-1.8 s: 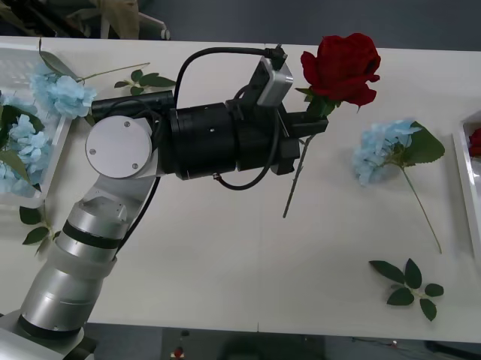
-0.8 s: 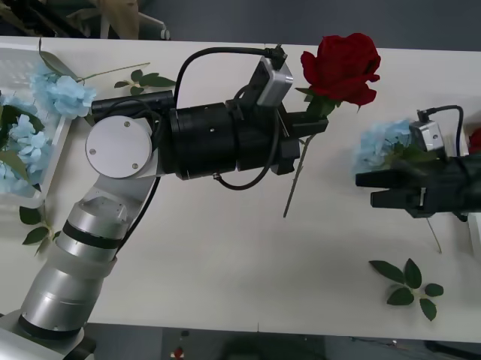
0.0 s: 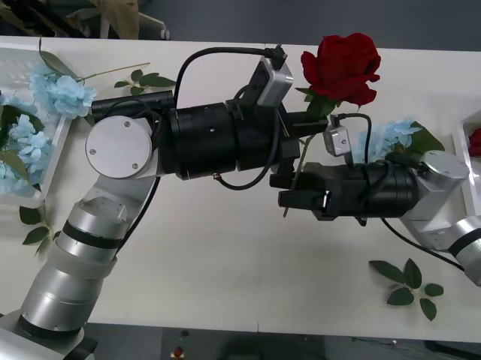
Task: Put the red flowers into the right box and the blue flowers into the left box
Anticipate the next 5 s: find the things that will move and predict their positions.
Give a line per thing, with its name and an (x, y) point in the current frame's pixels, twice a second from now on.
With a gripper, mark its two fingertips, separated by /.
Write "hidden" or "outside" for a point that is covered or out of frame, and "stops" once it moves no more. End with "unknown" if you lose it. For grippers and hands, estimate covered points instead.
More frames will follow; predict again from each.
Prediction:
red rose: (334, 92) (335, 97) (355, 107) (375, 118) hidden hidden hidden hidden hidden hidden hidden
blue hydrangea: (398, 159) (398, 159) (398, 159) (398, 159) (398, 159) (398, 159) (398, 159) (398, 159) (394, 163) (375, 179) (374, 181)
robot's left gripper: (325, 119)/(325, 119) (325, 119)/(325, 119) (335, 137)/(317, 103) (339, 122)/(311, 79) (176, 122)/(162, 94) (147, 169)/(130, 154) (181, 149)/(170, 115) (217, 200)/(204, 155) (226, 230)/(218, 179) stops
robot's right gripper: (277, 195)/(269, 180) (261, 181)/(261, 181) (260, 178)/(260, 178) (329, 185)/(329, 184) (468, 208)/(468, 208) outside outside outside (409, 174)/(428, 166) (384, 193)/(401, 184) (384, 191)/(398, 183)

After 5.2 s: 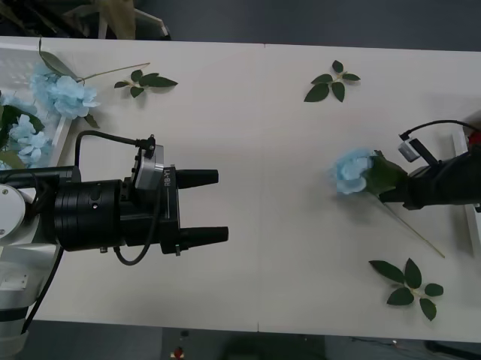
blue hydrangea: (374, 182) (363, 191) (360, 199) (358, 205) (358, 205) (358, 205) (358, 205) (358, 205) (358, 205) (359, 204) (372, 171)
robot's right gripper: (382, 197)/(396, 188) (383, 206)/(393, 194) (389, 200)/(389, 199) (390, 191)/(398, 181) (452, 180)/(452, 163) (428, 218)/(431, 184) (378, 248)/(383, 213) (373, 232)/(385, 200) (366, 249)/(378, 218) (370, 225)/(373, 220) (367, 220)/(367, 220)

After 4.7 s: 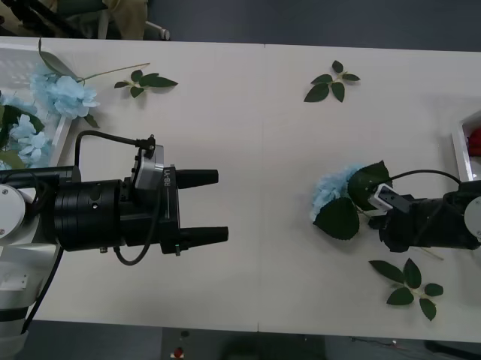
blue hydrangea: (359, 203) (380, 150) (374, 101) (328, 67) (293, 49) (281, 60) (281, 60) (281, 60) (284, 59) (277, 58) (228, 55)
robot's left gripper: (226, 230)/(218, 179) (226, 230)/(218, 179) (226, 230)/(218, 179) (226, 230)/(218, 179) (235, 228)/(225, 189) (264, 191)/(244, 161) (280, 172)/(255, 146) (297, 170)/(272, 146) (286, 153)/(279, 148) (285, 151)/(285, 151) (278, 148)/(278, 148)
robot's right gripper: (372, 223)/(372, 223) (383, 185)/(383, 185) (362, 152)/(362, 152) (306, 120)/(306, 120) (274, 103)/(275, 103) (267, 109)/(267, 109) (267, 109)/(267, 109) (267, 109)/(267, 109) (267, 109)/(267, 109) (266, 111)/(268, 106) (276, 120)/(286, 98)

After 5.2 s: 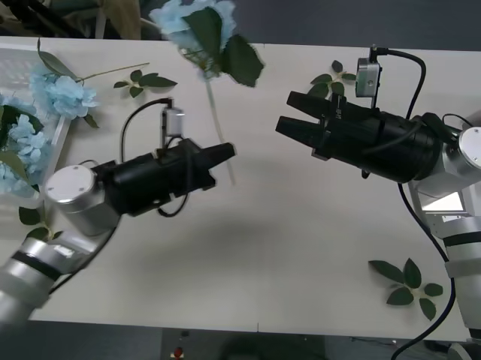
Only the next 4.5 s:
blue hydrangea: (208, 54) (6, 75) hidden hidden (8, 126) stops
robot's left gripper: (228, 149)/(228, 149) (13, 155)/(13, 155) outside outside outside outside (150, 163)/(129, 133) (227, 204)/(213, 164) (194, 238)/(199, 185) (192, 234)/(196, 182)
robot's right gripper: (278, 118)/(288, 96) (320, 163)/(320, 134) (330, 188)/(325, 156) (304, 199)/(298, 170) (273, 208)/(269, 178) (272, 203)/(269, 174) (268, 192)/(272, 166) (272, 209)/(270, 180) (275, 204)/(274, 175) (275, 204)/(274, 175)

